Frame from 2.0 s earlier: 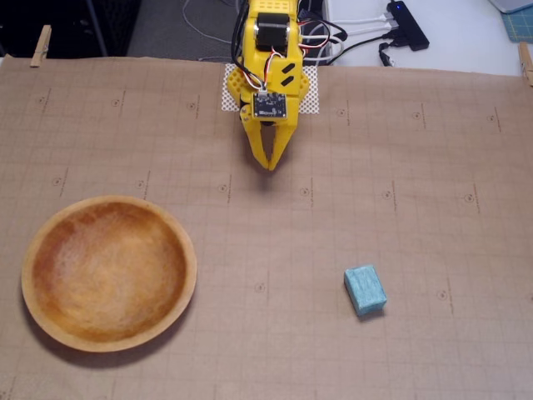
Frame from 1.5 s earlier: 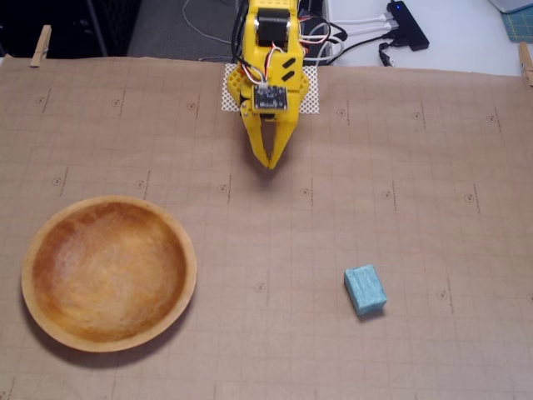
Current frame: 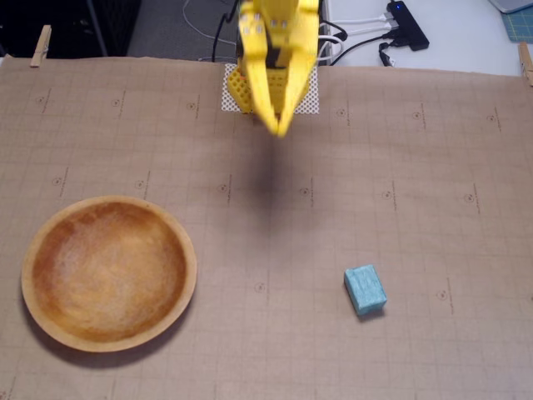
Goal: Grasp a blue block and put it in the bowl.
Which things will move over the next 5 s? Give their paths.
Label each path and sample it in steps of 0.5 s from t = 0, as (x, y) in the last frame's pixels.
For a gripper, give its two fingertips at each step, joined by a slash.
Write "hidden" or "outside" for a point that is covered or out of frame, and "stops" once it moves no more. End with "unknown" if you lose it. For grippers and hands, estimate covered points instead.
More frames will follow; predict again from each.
gripper: (278, 136)/(278, 136) (275, 183)/(225, 179) (297, 177)/(187, 176) (313, 216)/(206, 222) (331, 240)/(230, 252) (363, 233)/(273, 256) (389, 222)/(306, 254) (386, 233)/(311, 267) (387, 248)/(313, 281) (383, 260)/(308, 292) (387, 271)/(313, 303)

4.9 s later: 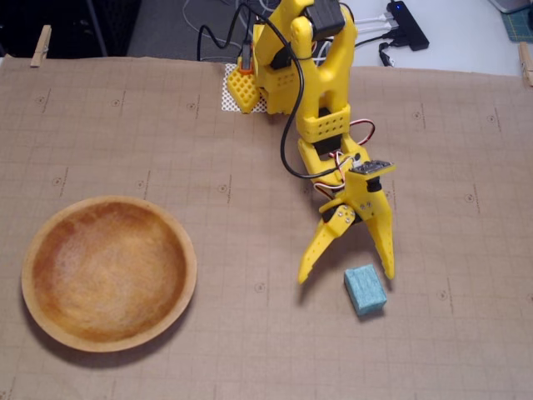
blue block: (366, 290) (366, 290) (366, 290) (366, 290) (366, 290) (368, 290) (377, 278) (387, 262) (386, 240) (343, 193) (262, 201)
gripper: (386, 269)/(312, 301) (388, 272)/(314, 304) (388, 272)/(314, 304) (384, 282)/(310, 314) (386, 287)/(320, 316) (389, 295)/(353, 311) (387, 296)/(371, 303) (396, 292)/(379, 298) (408, 247)/(390, 254) (360, 195)/(339, 199) (244, 201)/(221, 197)

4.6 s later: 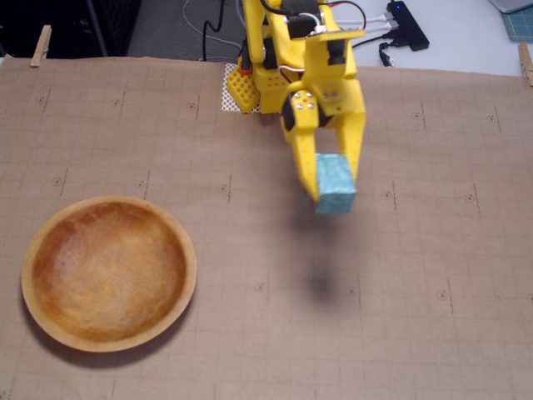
blue block: (335, 183) (246, 206) (166, 231) (135, 242) (115, 248) (112, 249) stops
gripper: (345, 198)/(323, 201) (221, 203)/(199, 198) (176, 248)/(157, 241) (141, 263)/(124, 254) (126, 267)/(111, 258) (120, 271)/(86, 250) (133, 273)/(76, 244) (195, 229)/(124, 208) (309, 227)/(270, 229) (301, 200)/(301, 200) (292, 192)/(292, 192)

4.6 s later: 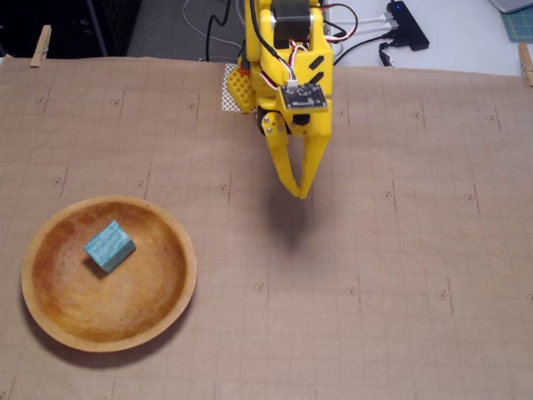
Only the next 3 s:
gripper: (299, 198)/(299, 198) (290, 191)/(290, 191) (270, 184)/(270, 184) (269, 186)/(269, 186) (271, 181)/(271, 181) (271, 170)/(271, 170) (271, 170)/(271, 170)

